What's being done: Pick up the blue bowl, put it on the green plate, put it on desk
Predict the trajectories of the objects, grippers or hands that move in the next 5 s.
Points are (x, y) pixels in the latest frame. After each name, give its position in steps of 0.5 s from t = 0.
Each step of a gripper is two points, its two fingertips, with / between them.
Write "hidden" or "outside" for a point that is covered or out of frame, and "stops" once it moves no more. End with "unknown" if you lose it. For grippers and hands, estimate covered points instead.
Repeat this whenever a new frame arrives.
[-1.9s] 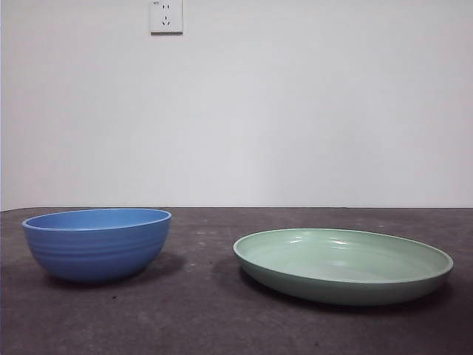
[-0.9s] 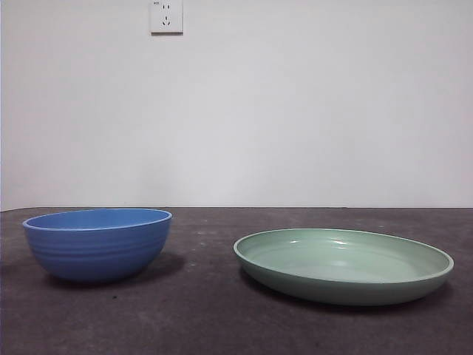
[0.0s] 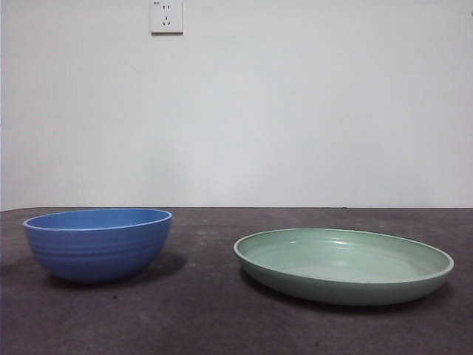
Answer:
blue bowl: (98, 244) (98, 244) (98, 244) (98, 244) (98, 244) (104, 231) (154, 187) (265, 175) (325, 213) (345, 237) (344, 242)
left gripper: outside outside (11, 115)/(83, 77) (17, 223)/(93, 197) (38, 243)/(83, 230) (57, 226)/(69, 224) (104, 183)/(112, 181) (209, 173)/(217, 170) (264, 208)/(272, 205) (272, 217)/(314, 208) (243, 132)/(312, 102)

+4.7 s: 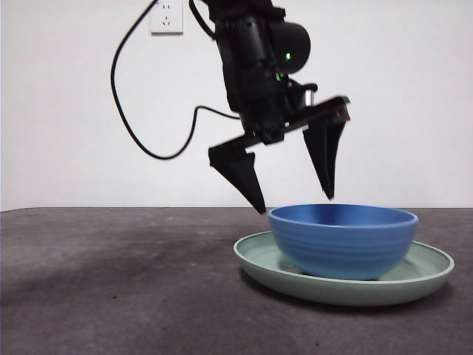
left gripper: (263, 213)/(331, 198) (231, 83)/(301, 44) outside outside outside outside outside outside outside outside outside
right gripper: outside outside outside outside outside outside (466, 121)/(472, 141) (446, 186)/(472, 206) (424, 238)/(461, 254) (416, 259)/(431, 264) (411, 253)/(421, 257)

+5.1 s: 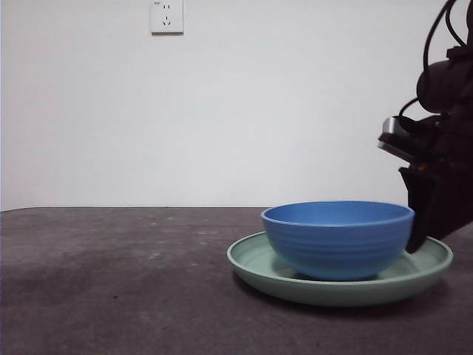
blue bowl: (338, 239) (240, 188) (214, 227) (207, 239) stops
green plate: (339, 265) (237, 212) (213, 251) (209, 263) stops
right gripper: (410, 252)/(421, 256) (315, 204)/(323, 206) (292, 233)/(307, 235) (313, 191)/(360, 205) outside outside outside outside outside outside outside

